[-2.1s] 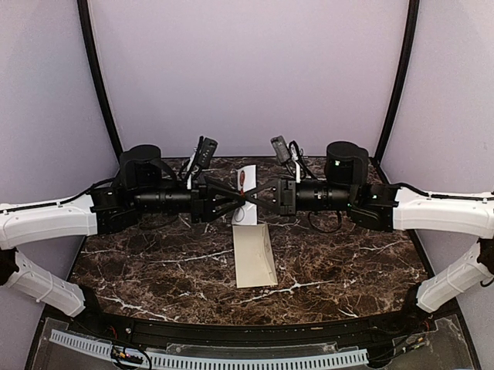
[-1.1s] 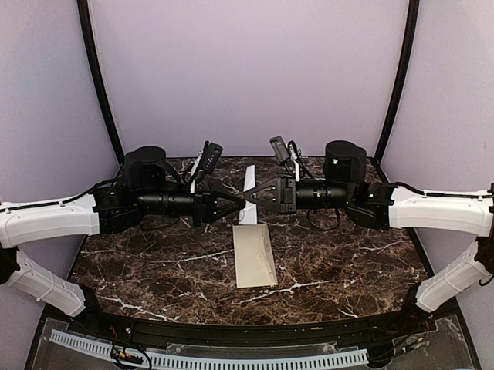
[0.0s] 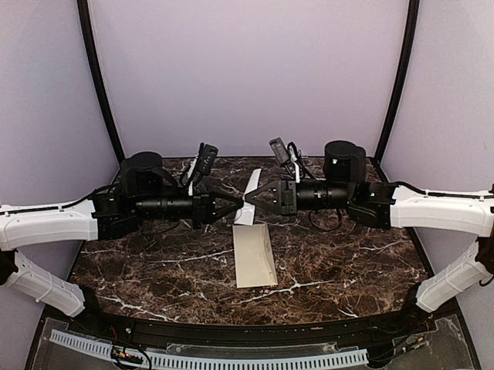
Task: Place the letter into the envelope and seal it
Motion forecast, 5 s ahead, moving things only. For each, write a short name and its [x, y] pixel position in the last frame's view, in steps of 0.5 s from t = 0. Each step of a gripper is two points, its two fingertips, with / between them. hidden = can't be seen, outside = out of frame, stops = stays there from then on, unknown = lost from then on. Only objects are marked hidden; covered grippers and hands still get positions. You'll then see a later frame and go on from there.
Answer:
white sticker sheet: [247, 198] [246, 203] [248, 207] [251, 208] [251, 208] [250, 210] [251, 217] [247, 217] [245, 215] [243, 213] [242, 211]
red round seal sticker: hidden [243, 201] hidden hidden hidden [247, 208] [246, 217] [243, 218] [242, 216] [241, 214] [240, 211]
robot's left gripper: [241, 201]/[242, 201] [236, 194]/[239, 197] [243, 208]/[247, 213] [246, 208]/[247, 210] [245, 204]/[245, 204] [238, 203]/[240, 204] [236, 212]/[237, 219] [244, 220]/[244, 220] [244, 217]/[244, 217] stops
robot's right gripper: [246, 199]/[246, 199] [248, 208]/[248, 208] [248, 208]/[248, 208] [248, 209]/[248, 209] [250, 207]/[250, 207] [253, 213]/[253, 212] [256, 222]/[256, 222] [254, 223]/[254, 223] [251, 218]/[251, 218] [247, 216]/[247, 216] [246, 212]/[246, 212]

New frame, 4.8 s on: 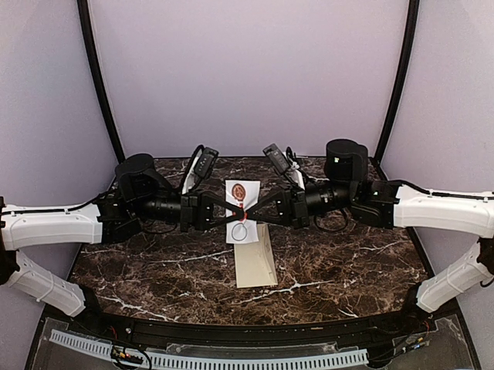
white sticker sheet: [242, 212] [242, 210] [242, 208] [237, 203] [234, 202] [235, 208] [236, 209] [236, 209] [236, 209] [234, 239] [232, 274]
red round seal sticker: [240, 212] [241, 210] [240, 208] [236, 204] [233, 203] [234, 208] [235, 210] [235, 210] [235, 210] [235, 210] hidden
robot's left gripper: [243, 215]/[243, 215] [243, 213]/[243, 213] [243, 212]/[243, 212] [238, 209]/[238, 209] [235, 204]/[235, 204] [236, 210]/[236, 210] [237, 212]/[237, 212] [237, 212]/[237, 212] [237, 211]/[237, 211] [237, 211]/[237, 212] [234, 209]/[236, 212]
robot's right gripper: [246, 215]/[246, 215] [247, 211]/[247, 211] [249, 209]/[249, 209] [261, 203]/[263, 201] [262, 204]/[263, 199] [246, 209]/[247, 204] [243, 211]/[244, 208] stops

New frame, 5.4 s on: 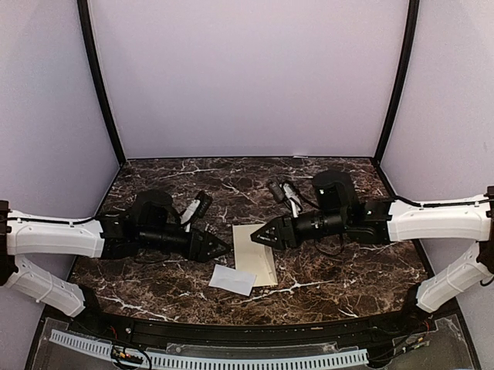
white sticker sheet: [232, 280] [232, 280] [232, 280] [231, 282] [230, 284] [230, 284] [230, 284] [230, 286] [230, 286] [232, 229] [233, 199]
robot's left gripper: [218, 244]/[230, 248] [205, 271]/[219, 270] [211, 272]/[221, 272] [213, 274]/[220, 274] [214, 273]/[221, 273] [204, 267]/[215, 264] [206, 287]/[212, 283] [209, 291]/[212, 289] [205, 285]/[212, 282] [202, 218]/[210, 218] [230, 223]/[233, 225]
robot's right gripper: [252, 238]/[260, 234] [251, 267]/[264, 265] [250, 277]/[261, 276] [247, 277]/[253, 277] [244, 276]/[247, 276] [234, 269]/[242, 267] [225, 275]/[233, 272] [221, 281]/[225, 280] [223, 279]/[223, 279] [227, 197]/[227, 197] [232, 188]/[232, 188]

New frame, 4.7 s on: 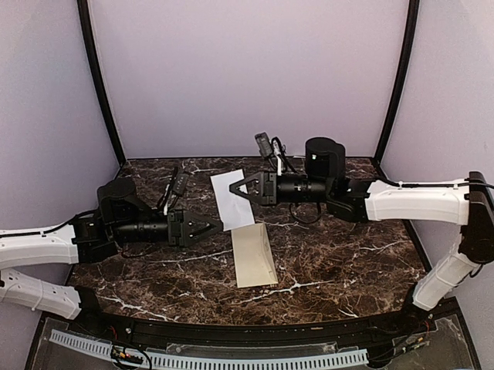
white sticker sheet: [232, 200] [234, 198] [255, 188] [243, 203] [239, 202] [233, 206] [229, 200] [228, 193] [231, 186] [236, 180] [239, 174]
red round seal sticker: hidden hidden hidden hidden hidden hidden hidden [228, 186] [231, 182] [236, 176] [239, 170]
robot's left gripper: [217, 224]/[222, 226] [231, 222]/[233, 222] [198, 201]/[207, 192] [219, 180]/[228, 158] [222, 205]/[236, 182] [230, 201]/[234, 194] [226, 197]/[227, 196] [213, 186]/[213, 186] [211, 186]/[211, 186] [216, 191]/[210, 193] [226, 192]/[224, 197]
robot's right gripper: [231, 189]/[231, 189] [233, 187]/[233, 187] [254, 178]/[254, 178] [244, 197]/[245, 196] [236, 192]/[236, 191] [230, 199]/[230, 198] [223, 217]/[234, 196] [250, 188]/[274, 170] [248, 196]/[252, 192] [249, 187]/[249, 187] [261, 170]/[261, 170]

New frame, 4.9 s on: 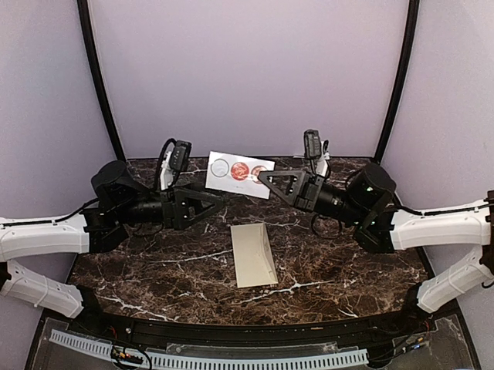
white sticker sheet: [239, 175] [239, 171] [238, 170] [236, 173] [237, 191] [240, 219] [240, 225] stops
red round seal sticker: [239, 171] [239, 167] [238, 166] [237, 169] [239, 188] [244, 216] [245, 222] stops
robot's left gripper: [228, 195]/[222, 201] [226, 179]/[225, 181] [228, 174]/[226, 175] [228, 175]/[228, 175] [229, 191]/[229, 191] [238, 221]/[238, 221] stops
robot's right gripper: [259, 175]/[259, 175] [261, 168]/[261, 168] [259, 170]/[259, 170] [256, 174]/[256, 174] [275, 172]/[286, 169] [239, 227]/[248, 215] [240, 230]/[247, 220] [243, 222]/[247, 217] [247, 215]/[249, 214] [248, 215]/[255, 207] [241, 232]/[248, 222]

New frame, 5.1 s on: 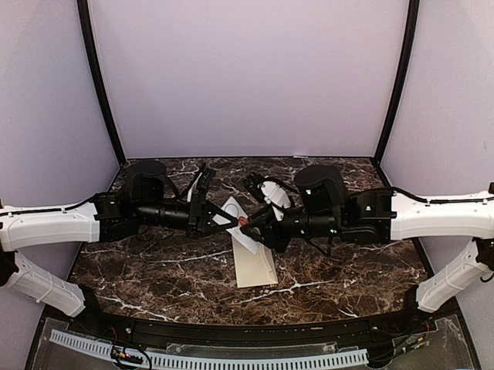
white sticker sheet: [239, 226] [239, 227] [239, 227] [239, 227] [227, 232] [209, 237] [201, 244] stops
red round seal sticker: [243, 223] [244, 222] [244, 222] [245, 221] [259, 210] [275, 204] [285, 212] [296, 219] [299, 224] [289, 233] [270, 240]
robot's left gripper: [237, 223]/[237, 223] [237, 224]/[237, 224] [237, 224]/[237, 224] [236, 225]/[236, 224] [229, 230]/[229, 230] [207, 240]/[207, 239] [181, 241]/[199, 237] [230, 194]/[243, 195] [264, 224]/[272, 226] [261, 236]/[267, 238] [259, 242]/[264, 243]
robot's right gripper: [242, 229]/[248, 221] [243, 226]/[247, 221] [243, 225]/[245, 223] [246, 220]/[246, 220] [263, 200]/[264, 199] [276, 202]/[277, 202] [287, 208]/[288, 208] [299, 216]/[300, 216] [303, 220]/[303, 220] [294, 232]/[295, 232] [272, 237]/[273, 237]

